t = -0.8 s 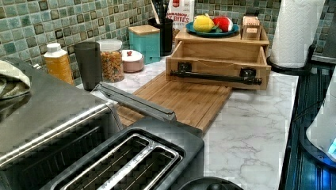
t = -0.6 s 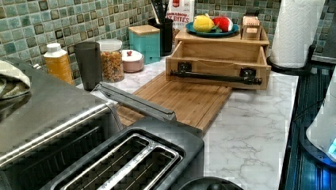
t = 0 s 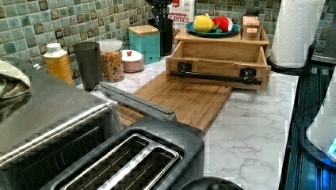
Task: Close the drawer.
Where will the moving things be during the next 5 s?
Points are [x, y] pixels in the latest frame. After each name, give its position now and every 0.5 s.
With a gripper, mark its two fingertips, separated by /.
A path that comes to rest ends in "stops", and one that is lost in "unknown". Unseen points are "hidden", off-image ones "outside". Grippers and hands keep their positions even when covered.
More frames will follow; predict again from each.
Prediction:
wooden drawer with black handle: [218, 65] [218, 65] [218, 65] [218, 65] [218, 65] [218, 65] [218, 65] [218, 64] [219, 61] [220, 57] [220, 51]
black robot gripper: [161, 33]/[163, 31] [163, 51]/[166, 50] [165, 67]/[167, 66] [187, 79]/[189, 78] [193, 85]/[195, 84] [200, 91]/[202, 89] [211, 93]/[212, 91] [212, 86]/[214, 85] [209, 78]/[211, 77] [211, 72]/[212, 70] [213, 62]/[214, 61]

